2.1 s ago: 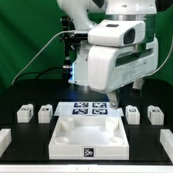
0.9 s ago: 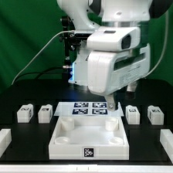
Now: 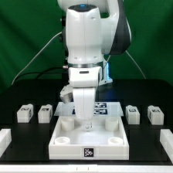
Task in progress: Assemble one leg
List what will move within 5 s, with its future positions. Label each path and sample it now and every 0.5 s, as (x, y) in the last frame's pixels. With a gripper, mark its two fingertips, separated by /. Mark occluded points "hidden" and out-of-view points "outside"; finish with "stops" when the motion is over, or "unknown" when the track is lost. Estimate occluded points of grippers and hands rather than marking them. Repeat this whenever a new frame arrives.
white square tabletop: (89, 137) (89, 137) (88, 136) (104, 140) (126, 149) (132, 149) stops
gripper: (87, 130)/(88, 120) (87, 126)/(88, 124) (87, 126)/(88, 125) (97, 128)/(96, 127) (120, 137)/(120, 136) (123, 137)/(123, 136) (123, 141)/(121, 132) (124, 144)/(121, 130) (123, 144)/(121, 130) (138, 116)/(150, 108) (141, 111)/(163, 106)

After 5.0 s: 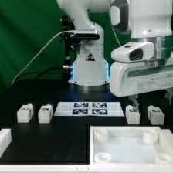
white table leg with tags: (156, 115) (156, 115) (156, 115) (156, 115) (156, 115) (157, 115) (158, 115) (157, 111) (152, 94) (152, 91) (163, 90)
gripper: (141, 111)/(163, 106) (145, 109)/(170, 107) (149, 107)/outside (145, 110)/(170, 111) (148, 114)/(171, 115) (151, 115)/(167, 115) (153, 115)/(164, 115) (150, 113)/(161, 113) (145, 88)/(158, 88) (146, 91)/(160, 90) (154, 87)/(169, 84)

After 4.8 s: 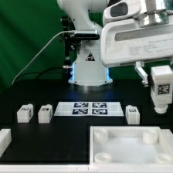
white table leg with tags: (162, 89) (164, 96) (162, 118) (165, 131) (166, 139) (167, 142) stops
gripper: (152, 86)/(168, 84) (153, 90)/(169, 88) (151, 119)/(168, 118) (155, 124)/(171, 123) (157, 133)/outside (158, 138)/outside (152, 139)/outside (147, 140)/outside (148, 129)/outside (142, 133)/outside (142, 134)/outside

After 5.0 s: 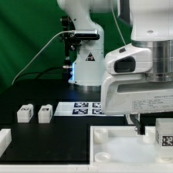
white table leg with tags: (166, 141) (161, 141) (163, 141) (165, 142) (166, 142) (165, 142) (165, 142) (165, 141) (164, 143) (167, 144) (166, 144)
gripper: (142, 134)/outside (152, 133)/(169, 133) (157, 132)/(171, 136) (159, 130)/(167, 137) (159, 129)/(163, 138) (152, 124)/outside (146, 133)/outside (157, 133)/outside (155, 133)/(164, 139) (165, 131)/(165, 137) (160, 129)/outside

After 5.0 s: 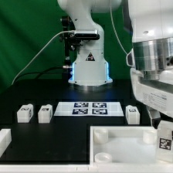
white table leg with tags: (166, 144) (166, 144) (168, 143) (167, 143) (167, 144) (166, 144) (165, 144) (165, 144) (162, 145) (163, 145) (164, 145)
gripper: (160, 129)/outside (153, 134)/outside (160, 140)/outside (159, 138)/(171, 146) (161, 136)/(161, 143) (160, 133)/(171, 146) (149, 135)/outside (151, 138)/outside (154, 139)/(171, 142) (157, 139)/(171, 144) (152, 137)/outside

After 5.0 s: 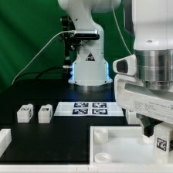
gripper: (152, 137)/outside (149, 136)/outside (153, 138)/outside (160, 138)/(168, 145) (162, 137)/(161, 145) (158, 135)/(171, 148) (148, 136)/outside (141, 139)/outside (152, 139)/(167, 143) (160, 136)/(160, 142) (163, 136)/(156, 142)

